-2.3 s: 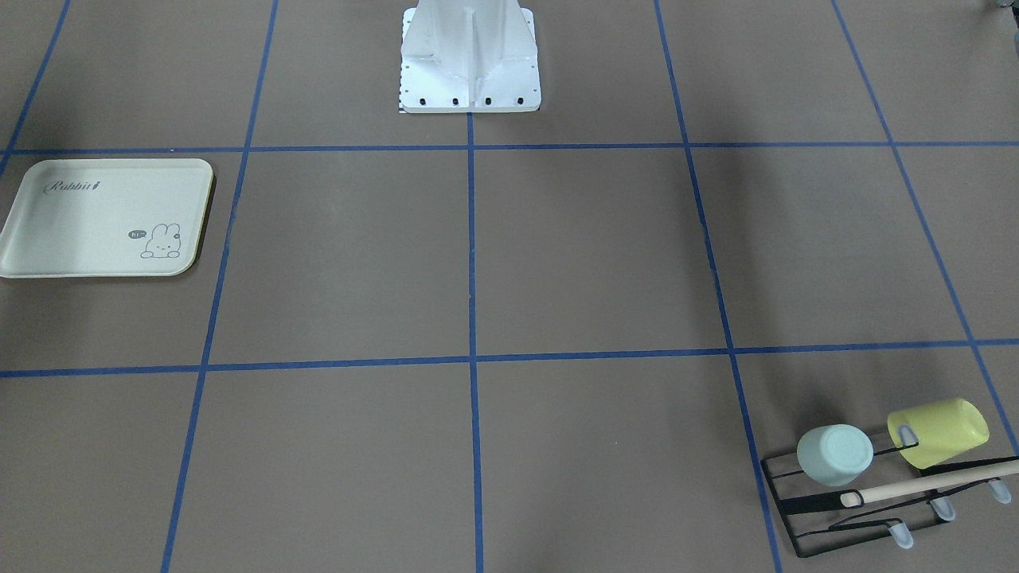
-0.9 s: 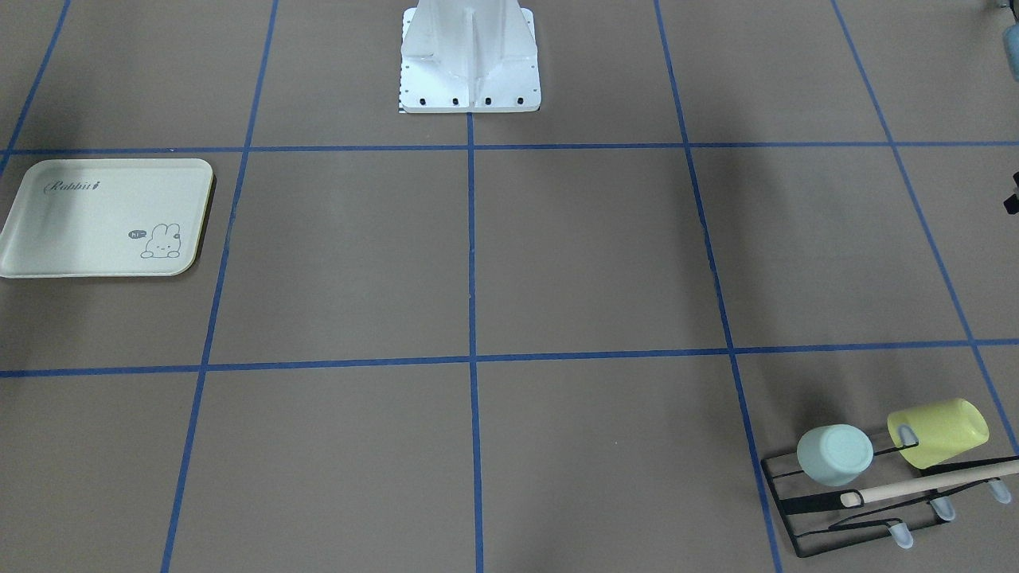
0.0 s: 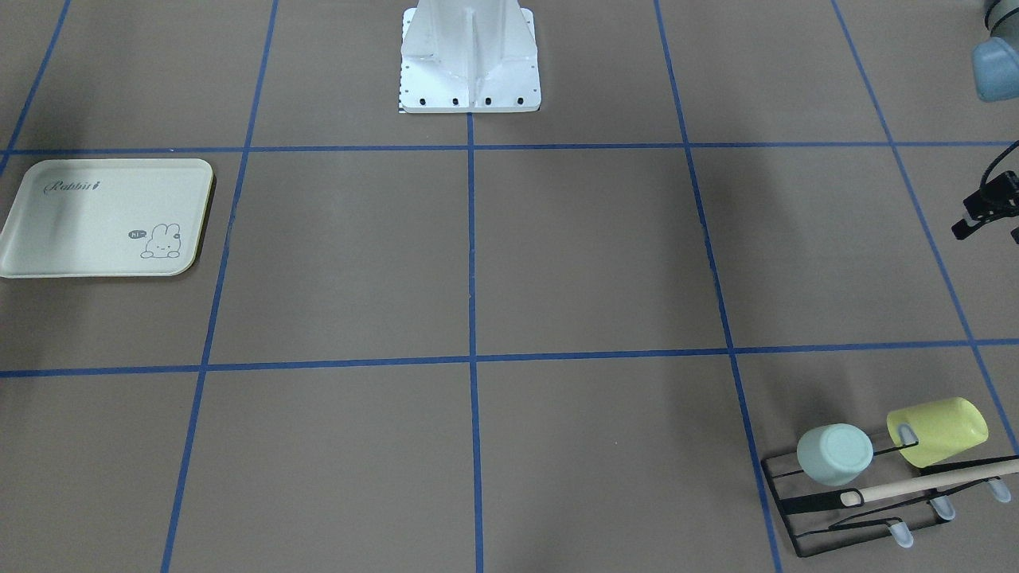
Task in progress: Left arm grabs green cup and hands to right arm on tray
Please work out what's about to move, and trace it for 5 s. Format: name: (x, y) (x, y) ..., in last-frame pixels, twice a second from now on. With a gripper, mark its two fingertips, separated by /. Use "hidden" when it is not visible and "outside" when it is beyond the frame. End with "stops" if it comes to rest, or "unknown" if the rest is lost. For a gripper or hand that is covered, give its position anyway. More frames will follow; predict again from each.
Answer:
pale green cup: (834, 454) (834, 454) (834, 454) (834, 454) (834, 454) (834, 454) (836, 454) (838, 432) (838, 387) (819, 343) (733, 300)
robot's left gripper: (1012, 241)/(957, 236) (942, 315)/(879, 309) (872, 383)/(805, 384) (865, 415)/(794, 420) (870, 427)/(801, 434) (875, 441)/(807, 450) (875, 445)/(809, 451) (879, 445)/(826, 449) (903, 393)/(842, 394) (847, 314)/(787, 317) (725, 245)/(673, 241)
robot's right gripper: outside outside outside outside outside outside outside outside outside outside (64, 303)/outside

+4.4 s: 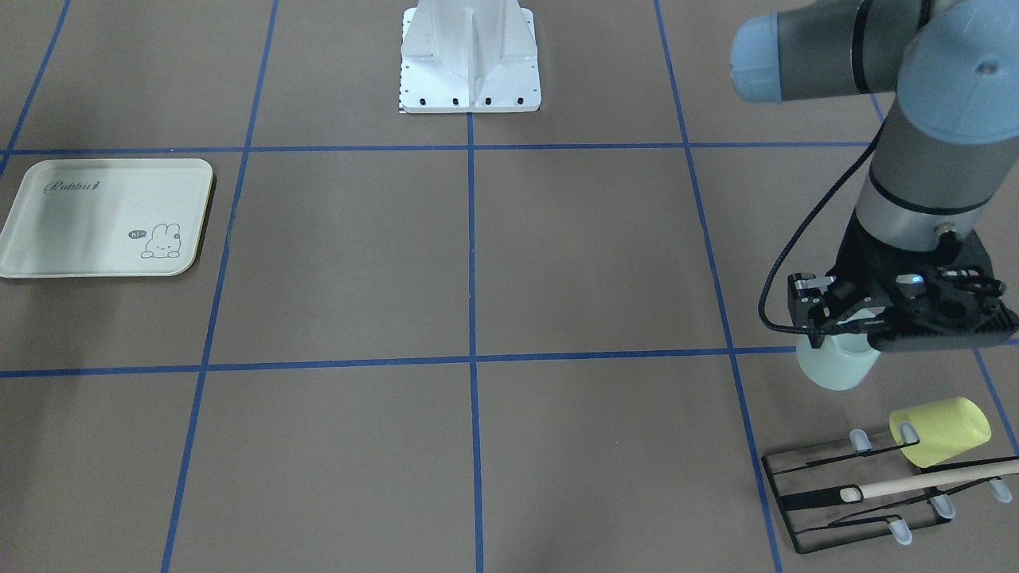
pale green cup: (838, 352) (751, 309) (665, 266) (579, 223) (532, 177) (490, 130) (450, 85) (432, 73) (414, 60) (400, 52) (394, 46)
robot's left gripper: (871, 330)/(809, 334) (748, 256)/(695, 254) (662, 219)/(617, 211) (602, 205)/(568, 192) (567, 173)/(547, 158) (496, 115)/(486, 101) (473, 88)/(469, 74) (459, 81)/(456, 69) (440, 73)/(437, 62) (427, 67)/(424, 57) (426, 67)/(423, 56)
robot's right gripper: outside (46, 300)/outside (153, 305)/(93, 324) (258, 264)/(216, 286) (306, 198)/(283, 228) (337, 131)/(327, 174) (365, 84)/(363, 133) (373, 66)/(374, 114) (377, 62)/(380, 107) (379, 55)/(383, 87) (382, 67)/(383, 74)

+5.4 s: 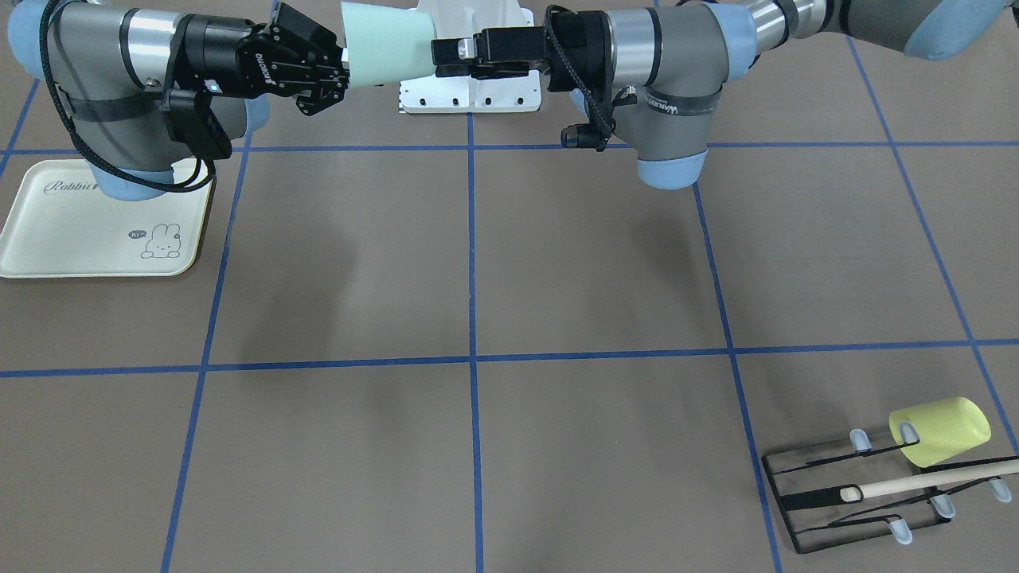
pale green cup: (388, 43) (354, 115) (319, 186) (268, 237) (198, 245) (129, 221) (63, 197) (79, 198) stops
robot's left gripper: (434, 65)/(433, 49) (505, 113)/(510, 94) (622, 197)/(606, 179) (712, 251)/(680, 240) (805, 287)/(771, 279) (884, 310)/(847, 305) (917, 325)/(874, 321) (928, 323)/(882, 319) (926, 310)/(880, 305) (953, 297)/(902, 289) outside/(964, 268)
robot's right gripper: (381, 70)/(381, 74) (356, 107)/(357, 110) (319, 207)/(318, 209) (246, 261)/(245, 262) (158, 254)/(155, 255) (63, 202)/(60, 202) (44, 211)/(41, 211) (52, 211)/(49, 212) (65, 207)/(50, 209) (49, 199)/outside outside

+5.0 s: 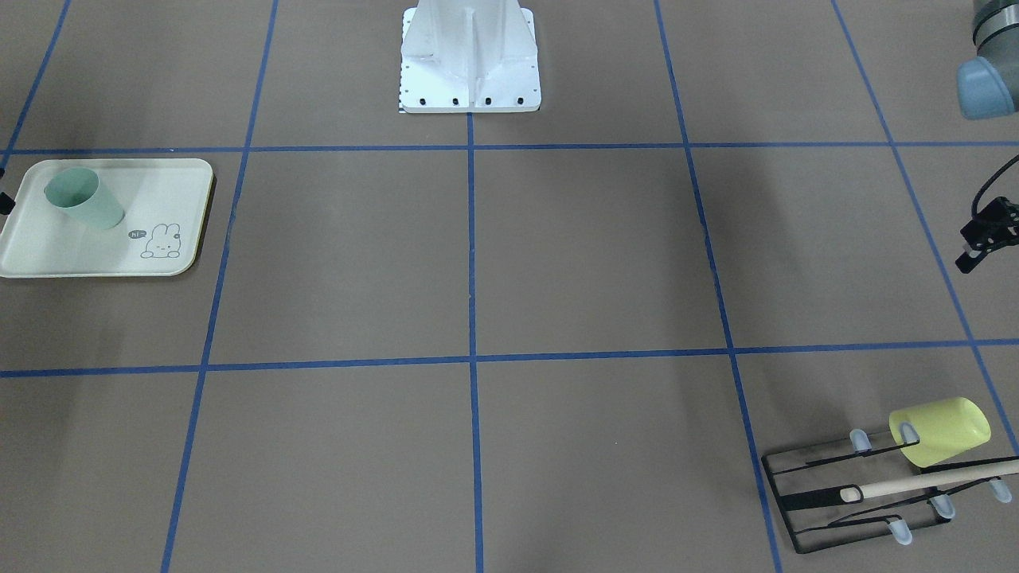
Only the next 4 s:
robot's left gripper: outside/(960, 270) outside/(990, 218) outside/(1006, 188) outside/(1014, 189) outside/(1016, 190) outside stops

